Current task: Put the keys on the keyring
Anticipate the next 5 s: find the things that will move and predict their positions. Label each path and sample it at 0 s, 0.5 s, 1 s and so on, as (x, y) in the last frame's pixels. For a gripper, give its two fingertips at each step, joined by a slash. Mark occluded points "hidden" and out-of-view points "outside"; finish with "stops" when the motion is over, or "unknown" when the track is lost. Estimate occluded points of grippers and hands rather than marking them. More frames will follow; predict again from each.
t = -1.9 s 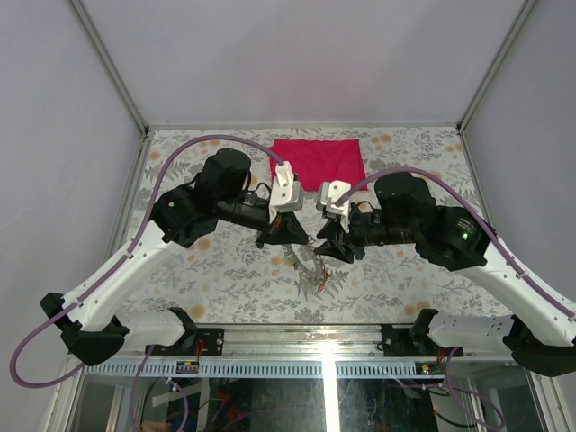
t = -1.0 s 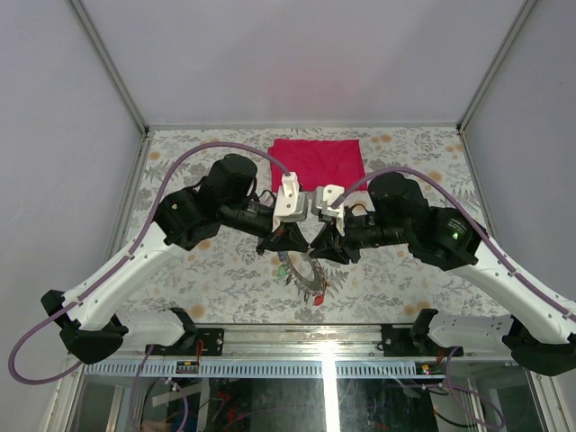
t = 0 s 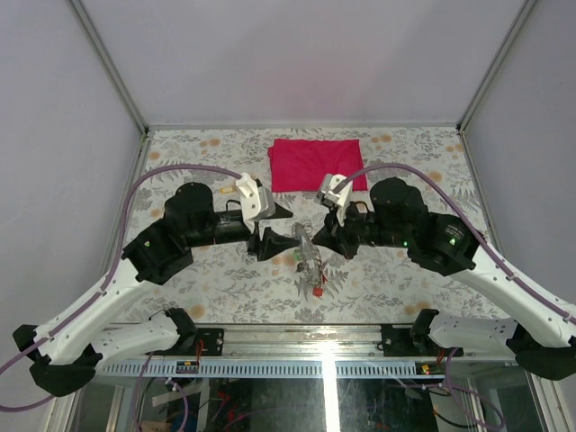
large metal keyring with tagged keys: (308, 258) (308, 236) (306, 230) (306, 224) (309, 222) (308, 223) (302, 224) (301, 225) (300, 225) (300, 228) (301, 231)
robot's left gripper: (296, 217)/(302, 241) (288, 200)/(305, 226) (299, 201)/(314, 225) (305, 210)/(312, 220) (307, 215)/(309, 218) (311, 214)/(312, 217) (308, 220)/(310, 223) (307, 218)/(308, 221) (307, 218)/(308, 221) (306, 222)/(307, 224) (306, 224)/(307, 227)
robot's right gripper: (313, 239)/(313, 239) (314, 211)/(314, 211) (314, 207)/(314, 207) (314, 204)/(314, 204) (316, 206)/(316, 206) (323, 206)/(323, 206) (321, 210)/(321, 210) (320, 205)/(320, 205) (324, 203)/(324, 203) (320, 208)/(320, 208) (321, 210)/(321, 210)

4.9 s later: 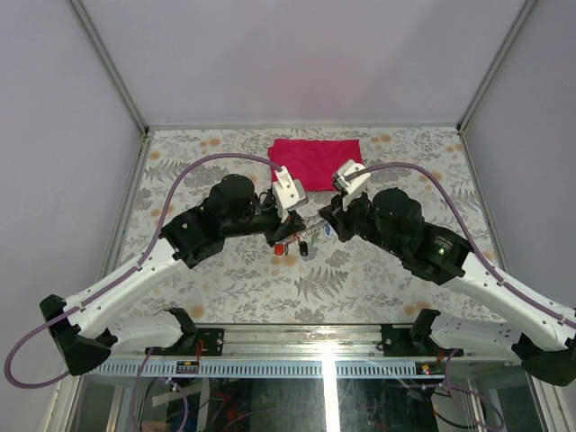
large metal keyring with tagged keys: (301, 231) (300, 230) (300, 232) (300, 233) (299, 232) (296, 230) (293, 231) (293, 231) (295, 228) (295, 226) (290, 227)

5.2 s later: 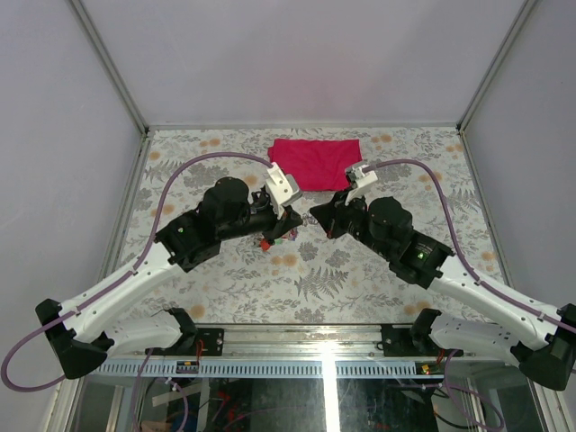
large metal keyring with tagged keys: (287, 228) (290, 231) (298, 245) (309, 259) (307, 257) (320, 258) (320, 254) (313, 259) (306, 265) (309, 264) (311, 263)
robot's left gripper: (303, 220)/(304, 222) (305, 213)/(309, 221) (300, 206)/(305, 220) (304, 224)/(305, 236) (309, 231)/(308, 241) (312, 236)/(312, 236) (314, 236)/(314, 236) (314, 238)/(314, 238) stops
robot's right gripper: (312, 208)/(312, 208) (321, 198)/(321, 198) (320, 207)/(320, 207) (314, 227)/(314, 227) (310, 232)/(310, 232) (309, 232)/(309, 232) (319, 238)/(320, 227) (314, 242)/(315, 231) (312, 239)/(313, 236) (319, 241)/(320, 233) (313, 242)/(314, 233)

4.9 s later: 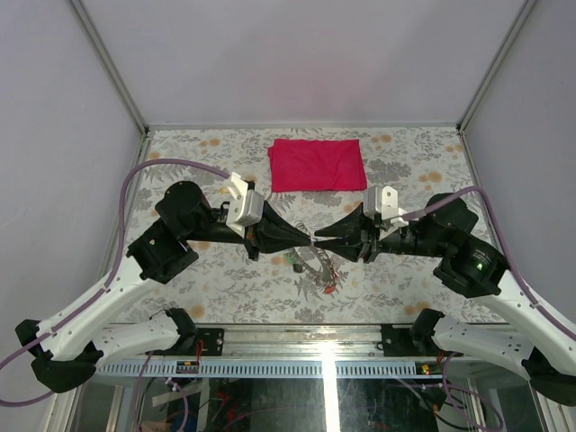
large metal keyring with tagged keys: (313, 262) (305, 265) (308, 257) (308, 255) (308, 254) (298, 246) (299, 260) (307, 270) (318, 237) (325, 252) (324, 264)
robot's left gripper: (313, 241)/(313, 241) (313, 242)/(313, 242) (313, 239)/(313, 243) (296, 222)/(298, 245) (280, 216)/(287, 236) (277, 216)/(286, 237) (269, 225)/(279, 245) (271, 223)/(282, 241) (237, 202)/(254, 208) (204, 202)/(221, 198) (192, 204)/(205, 199)
robot's right gripper: (314, 242)/(315, 233) (312, 243)/(312, 235) (311, 237)/(311, 237) (312, 239)/(312, 239) (311, 225)/(311, 225) (305, 235)/(305, 235) (304, 245)/(304, 245) (307, 245)/(307, 245) (319, 228)/(319, 228) (331, 233)/(331, 233) (332, 242)/(332, 242)

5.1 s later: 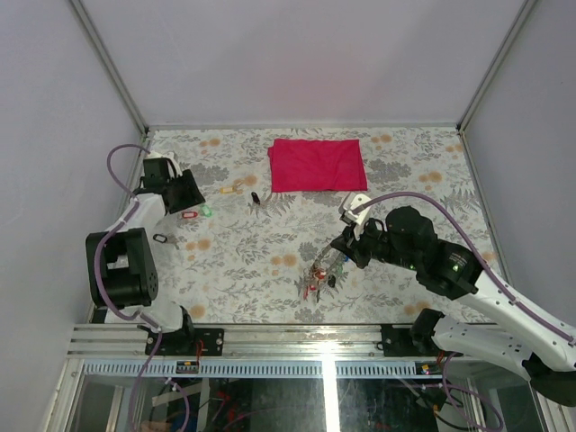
robot's left gripper: (188, 203)/(201, 198) (170, 209)/(182, 202) (174, 214)/(188, 207) (178, 213)/(189, 207) (182, 213)/(189, 209) (176, 214)/(187, 209) (179, 218)/(191, 216) (180, 220)/(188, 219) (182, 219)/(182, 219) (199, 215)/(199, 215) (225, 205)/(229, 206)

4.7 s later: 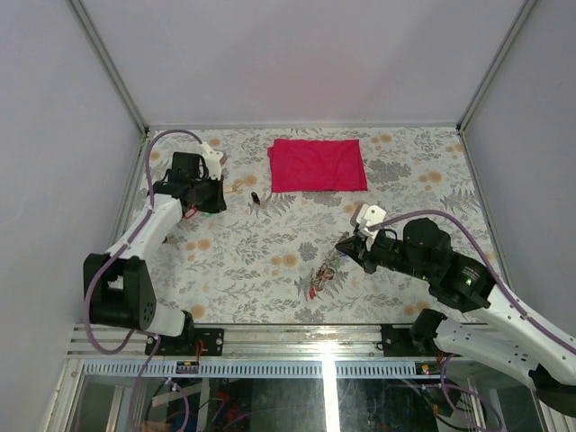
key with green tag: (204, 207) hidden (204, 207) (204, 207) (204, 207) (211, 207) (227, 209) (237, 211) stops
robot's left gripper: (226, 206)/(226, 206) (207, 217)/(217, 216) (199, 204)/(211, 202) (187, 200)/(201, 198) (195, 200)/(207, 199) (204, 202)/(207, 202) (221, 203)/(221, 203) (231, 200)/(237, 202) (239, 198)/(248, 199) (235, 208)/(243, 208) (235, 205)/(240, 205)

